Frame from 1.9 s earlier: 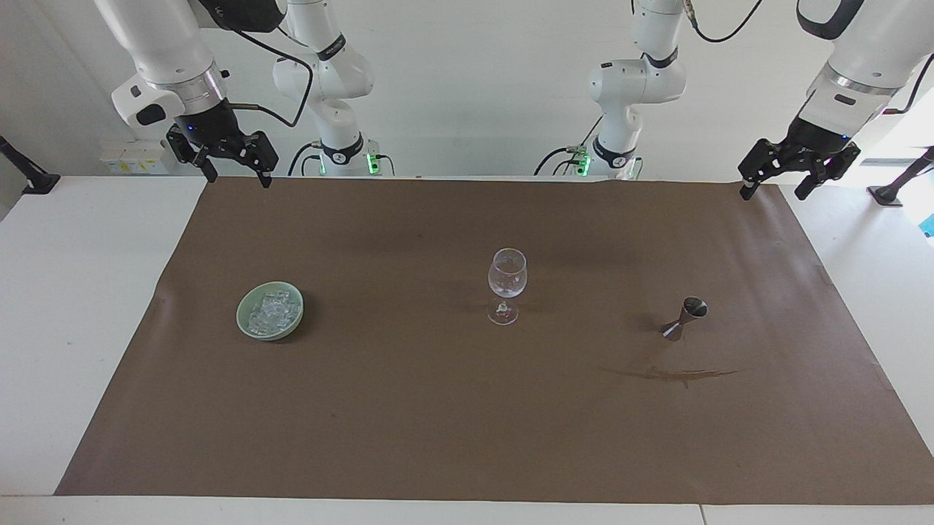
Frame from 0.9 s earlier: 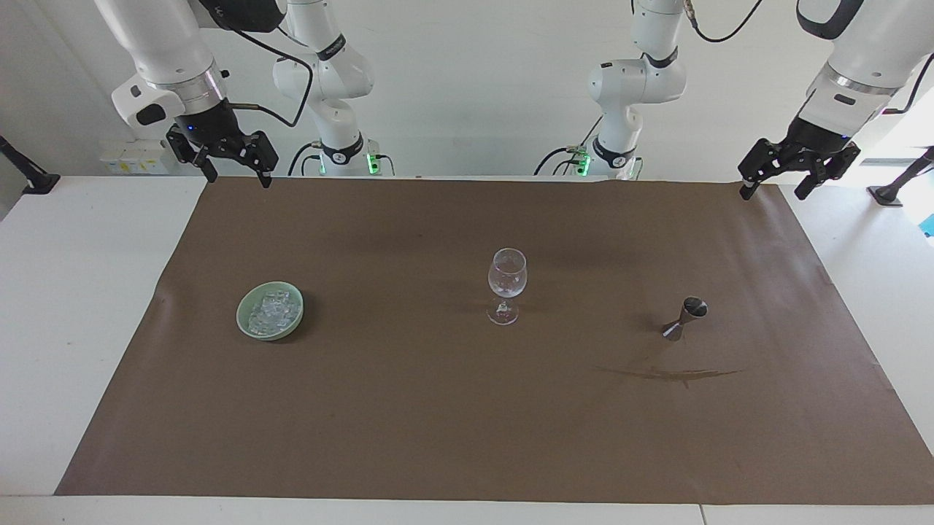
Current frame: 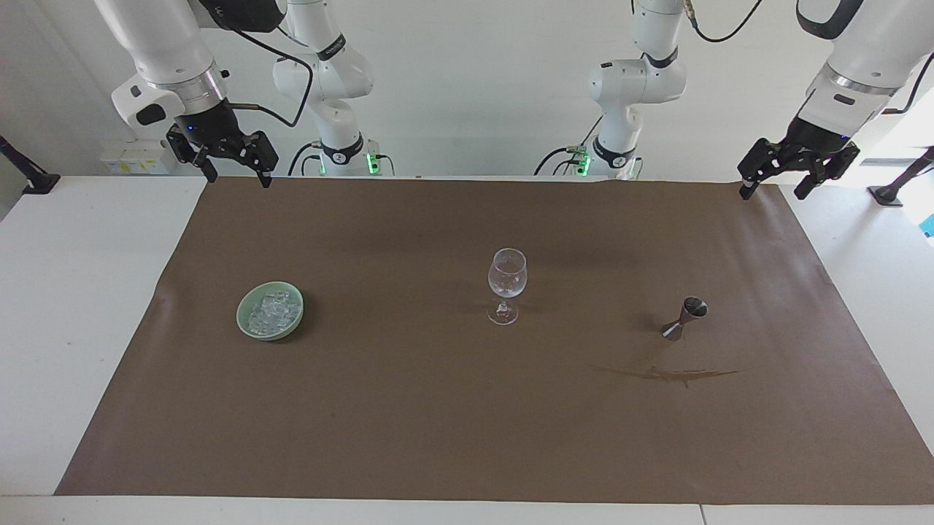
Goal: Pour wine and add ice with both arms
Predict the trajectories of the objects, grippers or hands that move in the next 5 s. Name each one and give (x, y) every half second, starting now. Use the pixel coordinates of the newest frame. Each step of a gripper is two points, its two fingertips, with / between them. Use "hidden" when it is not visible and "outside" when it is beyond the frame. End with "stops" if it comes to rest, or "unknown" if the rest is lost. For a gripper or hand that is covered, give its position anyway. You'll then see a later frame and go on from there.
robot's left gripper: (747, 195)/(798, 194) (736, 196)/(786, 194) (742, 216)/(789, 213) (766, 275)/(805, 264) (765, 323)/(786, 300) (772, 364)/(770, 330) (746, 361)/(740, 328) (726, 339)/(714, 307) (727, 337)/(710, 304) (720, 342)/(697, 309) (707, 340)/(683, 307)

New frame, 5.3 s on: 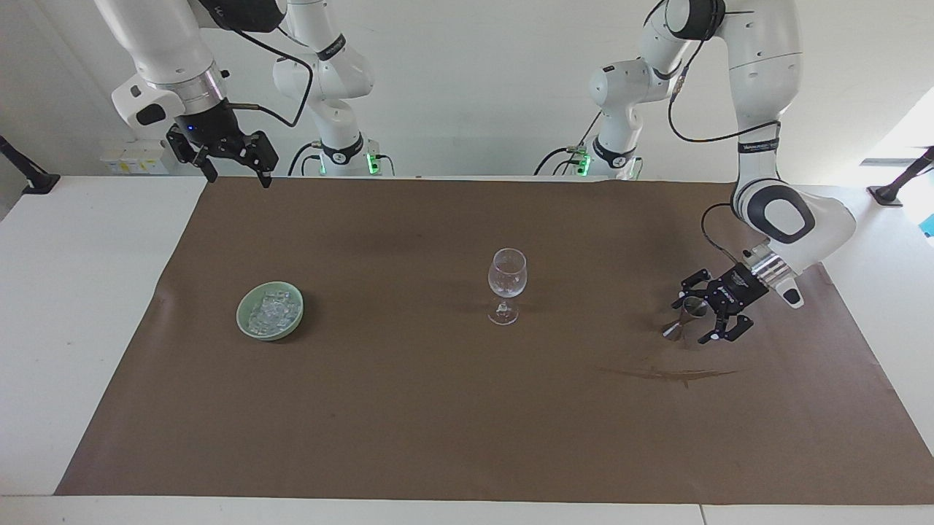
steel double-cone jigger: (683, 318) (683, 318) (683, 318) (683, 318) (683, 318) (683, 318) (684, 319) (687, 320) (692, 318) (687, 306) (653, 285)
robot's left gripper: (701, 342)/(676, 310) (693, 336)/(664, 308) (696, 333)/(663, 308) (703, 334)/(666, 312) (706, 336)/(668, 317) (703, 337)/(667, 320) (697, 337)/(672, 325) (689, 335)/(680, 330) (696, 333)/(686, 328) (696, 324)/(685, 320) (655, 302)/(645, 297)

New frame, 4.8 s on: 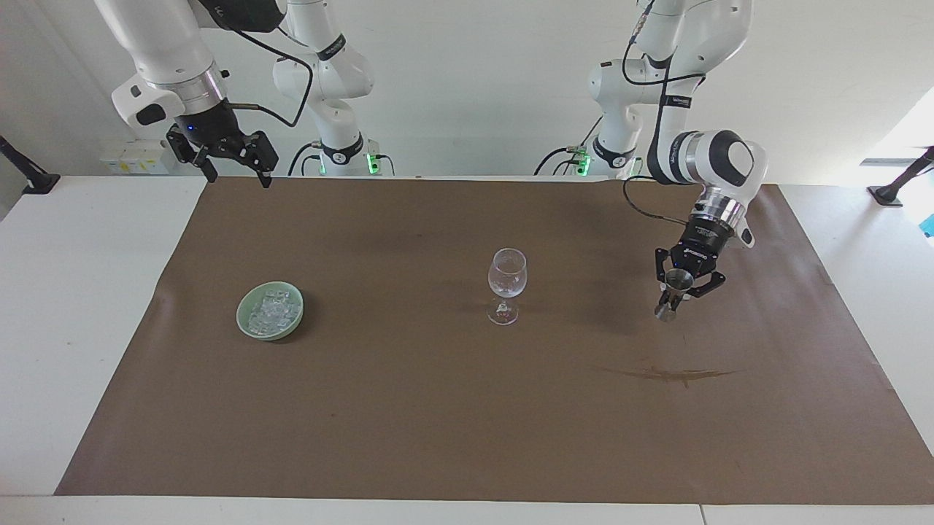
steel double-cone jigger: (673, 295) (624, 271) (588, 253) (568, 245) (560, 246) (558, 249) stops
robot's left gripper: (678, 312)/(667, 307) (625, 287)/(615, 283) (587, 269)/(579, 265) (567, 260)/(558, 256) (561, 263)/(552, 259) (559, 266)/(551, 263) stops

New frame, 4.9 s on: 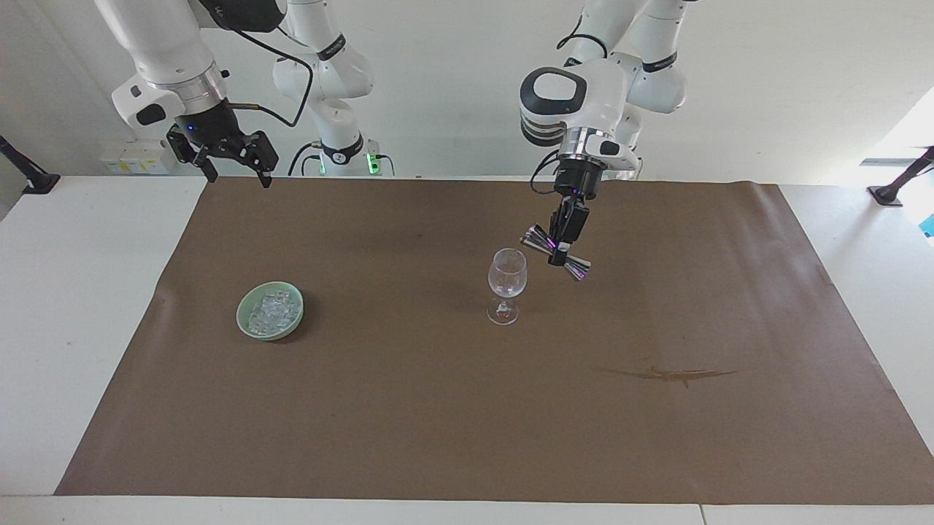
steel double-cone jigger: (556, 252) (554, 252) (545, 255) (537, 257) (536, 260) (542, 263) (547, 265) (558, 274) (581, 285) (606, 290) (640, 294)
robot's left gripper: (559, 267)/(556, 267) (557, 266)/(555, 267) (551, 271)/(551, 272) (535, 271)/(536, 272) (536, 273)/(537, 274) (543, 277)/(545, 278) (547, 278)/(549, 279) (555, 284)/(556, 285) (581, 300)/(579, 300) (610, 305)/(604, 303) (647, 312)/(637, 308)

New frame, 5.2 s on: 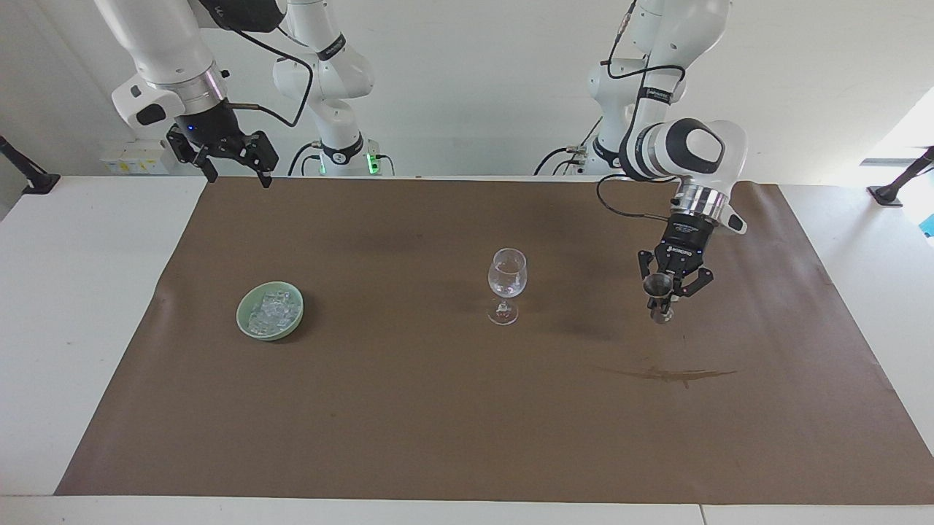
steel double-cone jigger: (660, 298) (696, 304) (721, 315) (720, 325) (718, 330) stops
robot's left gripper: (664, 314)/(654, 311) (701, 319)/(690, 315) (729, 330)/(718, 326) (725, 340)/(715, 336) (721, 346)/(712, 343) (723, 348)/(711, 343) (730, 348)/(706, 339) (748, 338)/(704, 328) (752, 321)/(703, 315) (769, 317)/(716, 313) (781, 318)/(723, 314)
robot's right gripper: (215, 179)/(266, 184) (215, 179)/(266, 184) (215, 179)/(265, 184) (215, 195)/(266, 199) (217, 221)/(268, 218) (224, 243)/(273, 238) (238, 281)/(284, 274) (245, 295)/(289, 288) (247, 304)/(289, 297) (254, 311)/(285, 306) (256, 309)/(282, 304)

